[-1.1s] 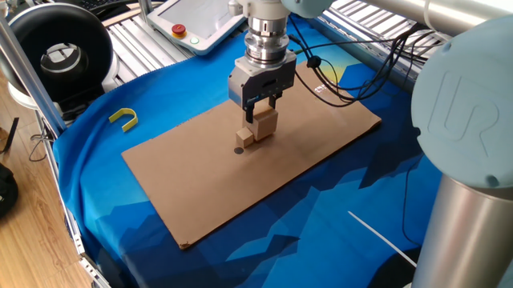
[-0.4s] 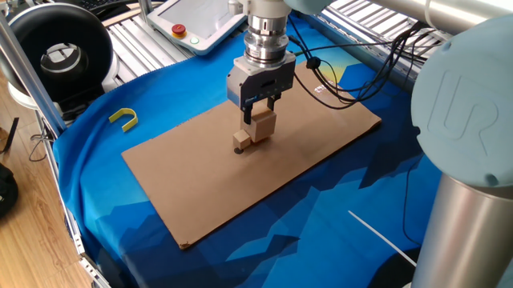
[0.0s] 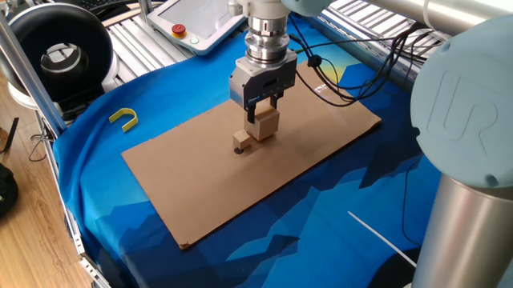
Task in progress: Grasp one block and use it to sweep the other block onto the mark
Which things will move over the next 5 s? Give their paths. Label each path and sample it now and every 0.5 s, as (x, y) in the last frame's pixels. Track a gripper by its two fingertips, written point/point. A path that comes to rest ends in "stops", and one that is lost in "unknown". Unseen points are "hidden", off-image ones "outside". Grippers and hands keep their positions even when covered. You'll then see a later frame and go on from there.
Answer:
large wooden block: (261, 122) (259, 123) (256, 125) (257, 125) (267, 120) (268, 114) (266, 111) (261, 114) (260, 114) (262, 112) (263, 110)
gripper: (262, 116)/(264, 115) (259, 117)/(261, 116) (255, 119)/(257, 119) (254, 120)/(257, 119) (268, 114)/(270, 112) (269, 106)/(272, 105) (266, 105)/(268, 104) (261, 108)/(263, 107) (260, 109)/(262, 108) (263, 105)/(266, 104) (264, 105)/(266, 104)

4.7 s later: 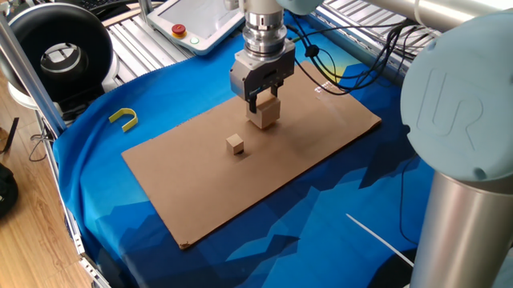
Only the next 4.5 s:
gripper: (264, 105)/(266, 103) (265, 105)/(267, 104) (265, 105)/(267, 104) (262, 103)/(274, 94) (258, 103)/(276, 90) (259, 105)/(278, 93) (257, 105)/(281, 88) (260, 89)/(278, 76) (274, 67)/(281, 63) (268, 64)/(271, 62)

